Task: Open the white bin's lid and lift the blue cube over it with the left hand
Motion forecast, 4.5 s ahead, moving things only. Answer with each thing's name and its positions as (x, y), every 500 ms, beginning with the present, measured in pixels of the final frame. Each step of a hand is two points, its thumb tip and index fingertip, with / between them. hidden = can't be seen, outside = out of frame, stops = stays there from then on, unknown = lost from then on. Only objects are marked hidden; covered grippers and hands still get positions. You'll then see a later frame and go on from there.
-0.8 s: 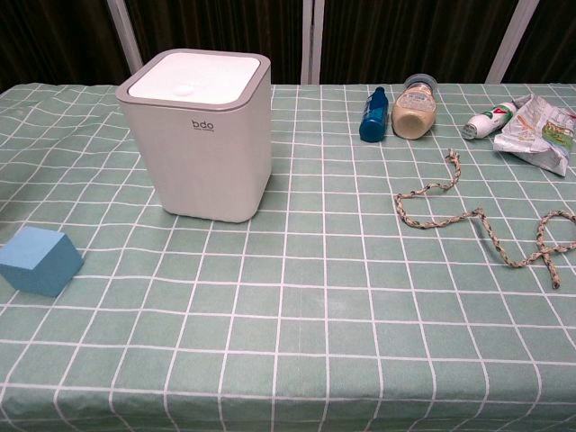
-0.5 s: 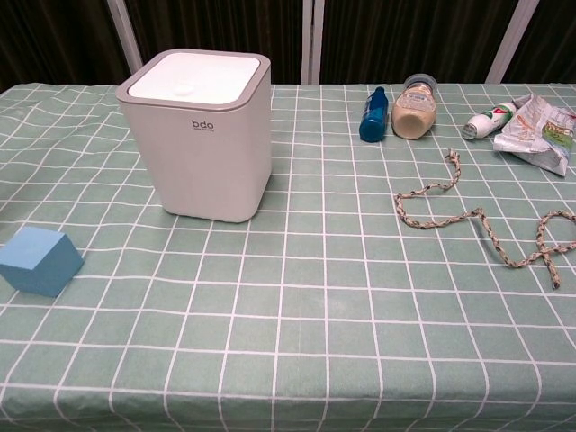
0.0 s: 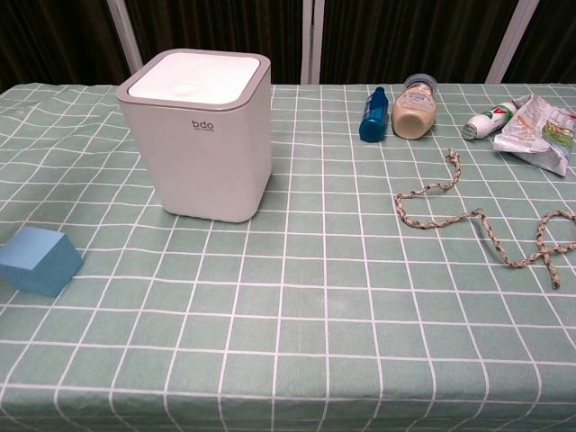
white bin lid: (194, 77) (194, 77) (196, 79) (199, 51) (208, 33) (214, 34) stops
blue cube: (40, 261) (40, 261) (40, 261) (40, 261) (40, 261) (40, 261) (40, 261) (34, 239) (26, 111) (157, 31)
left robot hand: outside outside (122, 194)/(186, 89) (84, 165)/(136, 56) (22, 197)/(61, 92) (12, 264)/(54, 172) (31, 291)/(71, 223) (36, 265)/(63, 217) (31, 141)/(38, 79) (166, 54)/(162, 2)

